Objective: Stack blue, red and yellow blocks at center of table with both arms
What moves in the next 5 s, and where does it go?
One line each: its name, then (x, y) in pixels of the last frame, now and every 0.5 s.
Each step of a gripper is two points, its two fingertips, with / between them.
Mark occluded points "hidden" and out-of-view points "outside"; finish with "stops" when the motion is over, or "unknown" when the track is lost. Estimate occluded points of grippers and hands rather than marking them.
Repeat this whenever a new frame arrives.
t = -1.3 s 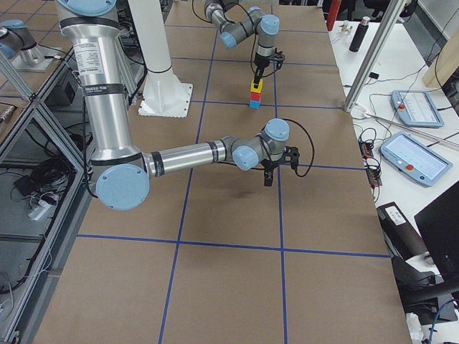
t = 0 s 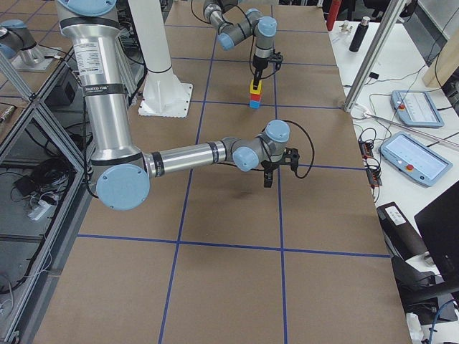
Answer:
robot's left gripper: (257, 83)/(255, 89) (257, 83)/(256, 88) (258, 82)/(256, 88) (258, 82)/(256, 88) (259, 79)/(256, 89) (259, 75)/(256, 85) (255, 50)/(251, 58) (258, 24)/(254, 31) (259, 10)/(255, 16) (260, 2)/(258, 7) outside/(256, 3)
robot's right gripper: (266, 167)/(266, 185) (266, 168)/(266, 186) (266, 168)/(266, 186) (266, 169)/(266, 186) (266, 169)/(266, 187) (266, 169)/(266, 187) (265, 173)/(265, 191) (265, 175)/(263, 194) (264, 182)/(263, 203) (263, 190)/(263, 212) (264, 192)/(265, 214)

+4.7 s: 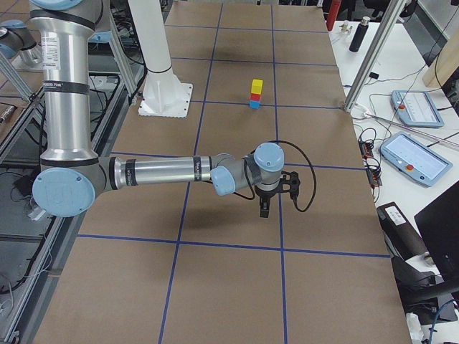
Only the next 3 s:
robot's left gripper: outside/(258, 4) outside/(252, 1) outside/(248, 1) outside/(250, 1) outside/(254, 2) outside/(256, 1) outside
robot's right gripper: (264, 191)/(264, 213) (265, 191)/(266, 213) (256, 201)/(257, 223) (253, 206)/(253, 228) (250, 209)/(252, 232) (253, 209)/(254, 233) (256, 208)/(255, 231)

